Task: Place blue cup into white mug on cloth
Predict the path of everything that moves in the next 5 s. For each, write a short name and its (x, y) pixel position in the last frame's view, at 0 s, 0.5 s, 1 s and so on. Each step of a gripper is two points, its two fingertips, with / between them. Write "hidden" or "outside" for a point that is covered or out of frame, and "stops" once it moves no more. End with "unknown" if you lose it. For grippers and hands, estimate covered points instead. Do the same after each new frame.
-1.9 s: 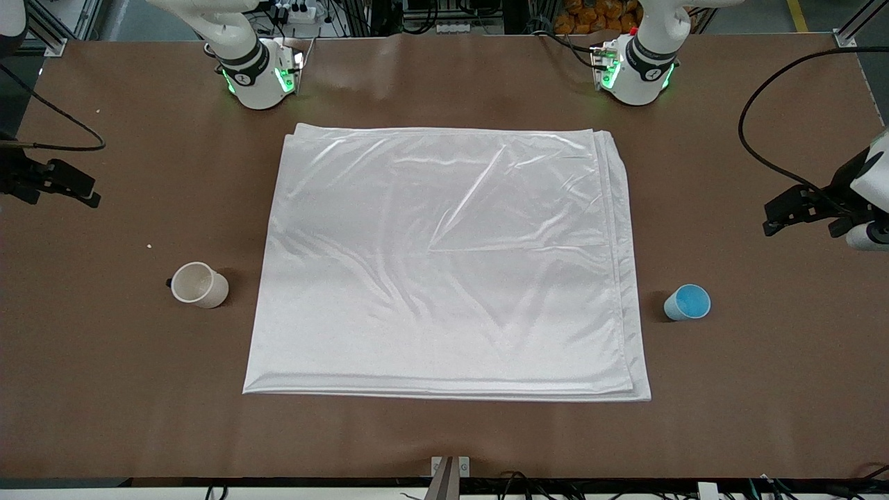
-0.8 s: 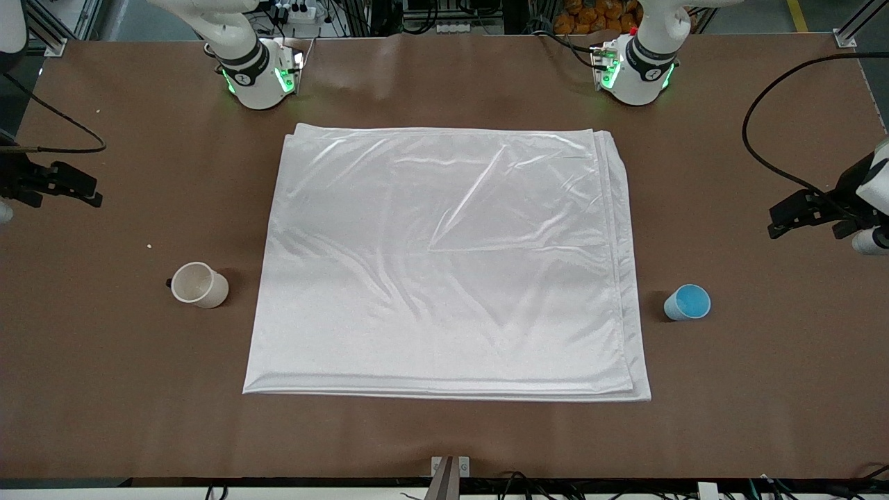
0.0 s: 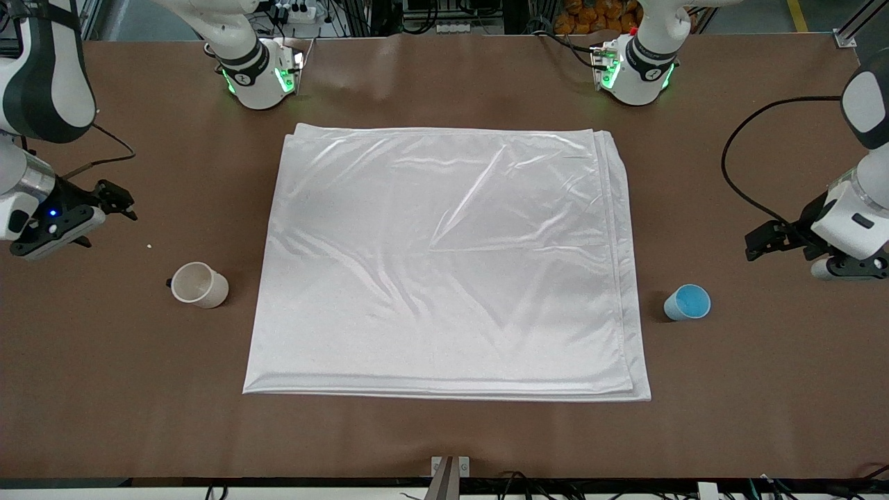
white mug: (199, 285) (199, 285) (199, 285) (199, 285) (199, 285) (199, 285) (199, 285) (198, 288) (226, 289) (262, 290) (320, 286)
robot's left gripper: (750, 257)/(803, 256) (728, 270)/(777, 269) (718, 284)/(764, 282) (708, 294)/(751, 292) (697, 301)/(739, 300) (692, 300)/(732, 299) (686, 300)/(725, 299) (689, 302)/(712, 301) (697, 304)/(699, 304) (702, 314)/(703, 314) (709, 316)/(711, 316)
robot's right gripper: (90, 241)/(132, 217) (123, 255)/(154, 222) (141, 276)/(163, 241) (148, 292)/(166, 256) (160, 295)/(171, 259) (163, 296)/(174, 261) (170, 294)/(178, 267) (173, 288)/(175, 281) (185, 297)/(187, 290) (225, 302)/(227, 294) (295, 297)/(296, 289)

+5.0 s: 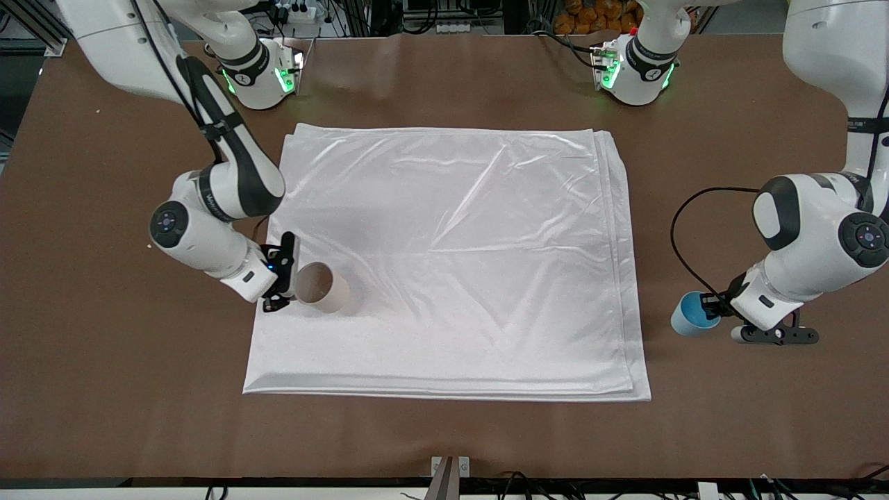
white mug: (320, 286) (375, 274) (407, 254) (418, 252) stops
blue cup: (696, 312) (696, 311) (681, 311) (672, 307) (666, 304) (655, 301) (601, 283) (542, 259) (479, 231) (433, 229) (424, 244)
robot's left gripper: (709, 316)/(711, 316) (710, 315)/(712, 316) (695, 315)/(697, 315) (678, 309)/(680, 309) (679, 308)/(681, 308) (674, 307)/(676, 308) (619, 289)/(621, 289) (554, 262)/(555, 263) (491, 230)/(493, 230) (451, 228)/(452, 228) (436, 237)/(437, 237)
robot's right gripper: (295, 297)/(296, 289) (345, 281)/(347, 274) (378, 260)/(379, 253) (394, 255)/(395, 248) (393, 256)/(394, 247) (377, 275)/(383, 246) (319, 262)/(335, 223) (212, 231)/(245, 191) (111, 211)/(162, 177) (60, 203)/(118, 177) (65, 195)/(125, 181)

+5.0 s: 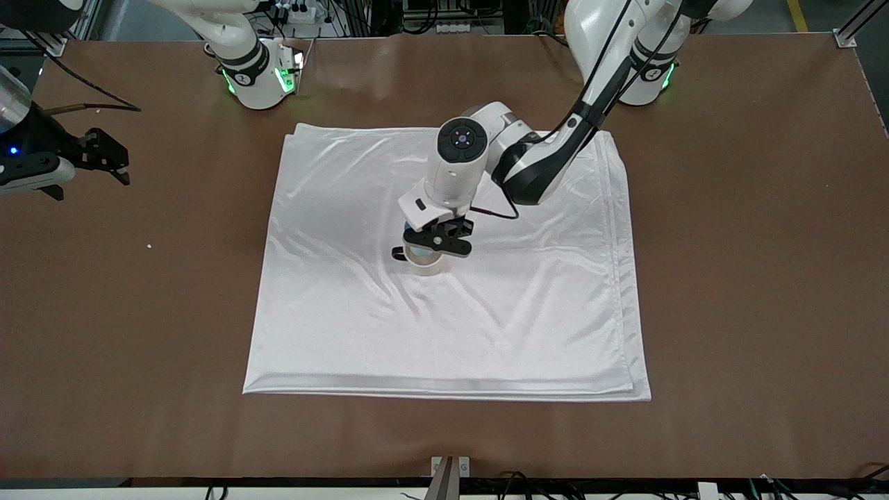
robot's left gripper: (436, 237)/(437, 237) (433, 238)/(435, 238) (428, 245)/(451, 249) (436, 264)/(479, 270) (511, 269)/(562, 266) (614, 260)/(671, 255) (647, 254)/(705, 247) (690, 256)/(747, 248) (735, 245)/(794, 239) (750, 232)/(808, 226) (753, 228)/(811, 222)
robot's right gripper: (65, 195)/(125, 181) (58, 186)/(116, 184) (63, 185)/(119, 187) (60, 190)/(116, 192) (45, 207)/(102, 210) stops

